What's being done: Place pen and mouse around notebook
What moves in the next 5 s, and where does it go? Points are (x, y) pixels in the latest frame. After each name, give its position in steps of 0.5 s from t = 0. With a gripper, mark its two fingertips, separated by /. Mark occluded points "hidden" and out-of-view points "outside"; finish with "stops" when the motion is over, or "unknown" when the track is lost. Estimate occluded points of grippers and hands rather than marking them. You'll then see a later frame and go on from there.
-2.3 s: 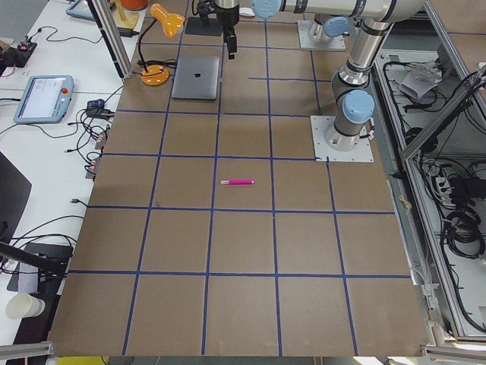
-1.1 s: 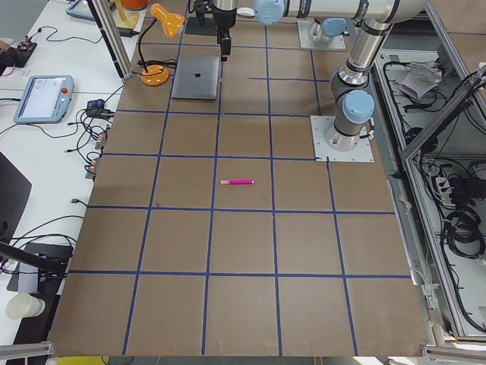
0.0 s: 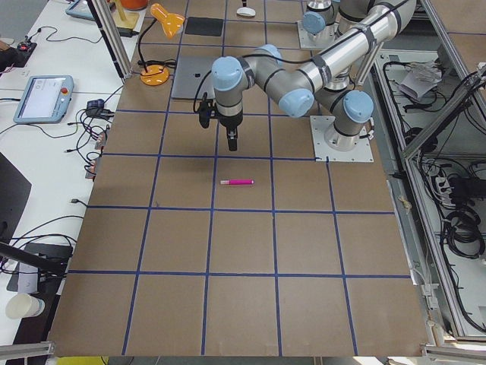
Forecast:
pink pen: (237, 182) (237, 182) (237, 182) (237, 182) (236, 181) (236, 180) (235, 180) (230, 161) (225, 120) (232, 94) (242, 78)
white computer mouse: (246, 11) (246, 11) (246, 11) (246, 11) (242, 9) (236, 7) (231, 4) (213, 15) (207, 23) stops
robot's left gripper: (234, 146)/(233, 125) (239, 181)/(238, 162) (242, 187)/(240, 169) (241, 189)/(240, 173) (240, 187)/(240, 178) (239, 184)/(239, 180) (237, 182)/(237, 179) (231, 156)/(230, 153) (228, 118)/(225, 116) (236, 85)/(233, 84) (245, 77)/(241, 77)
robot's right gripper: (243, 8)/(243, 1) (244, 16)/(244, 8) (245, 17)/(245, 9) (247, 19)/(247, 10) (247, 20)/(247, 11) (247, 17)/(247, 11) (231, 11)/(232, 5) (211, 25)/(211, 18) (208, 30)/(208, 23) (207, 12)/(207, 3) outside

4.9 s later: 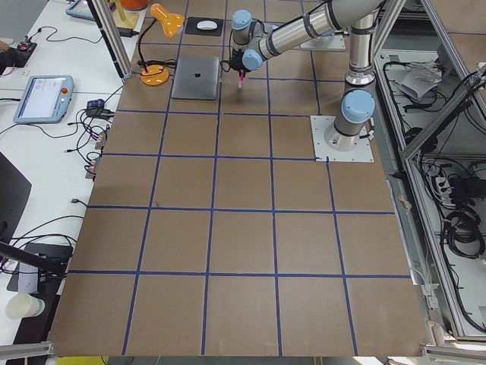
robot's left gripper: (244, 78)/(241, 77) (248, 76)/(245, 75) (250, 77)/(241, 76) (253, 72)/(237, 66) (254, 64)/(246, 53) (241, 61)/(238, 46) (231, 66)/(230, 50) stops

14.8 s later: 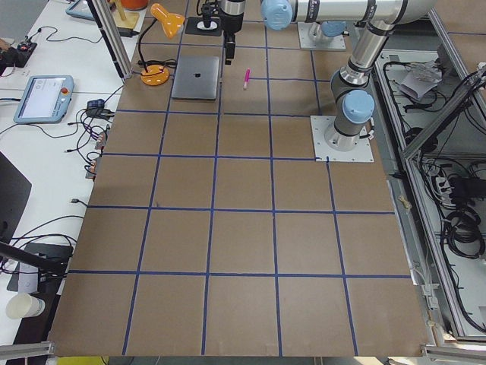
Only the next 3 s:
robot's left gripper: (228, 65)/(226, 49) (232, 67)/(224, 52) (240, 66)/(225, 56) (252, 75)/(235, 71) (251, 75)/(235, 71) (243, 61)/(228, 53) (229, 57)/(225, 41)

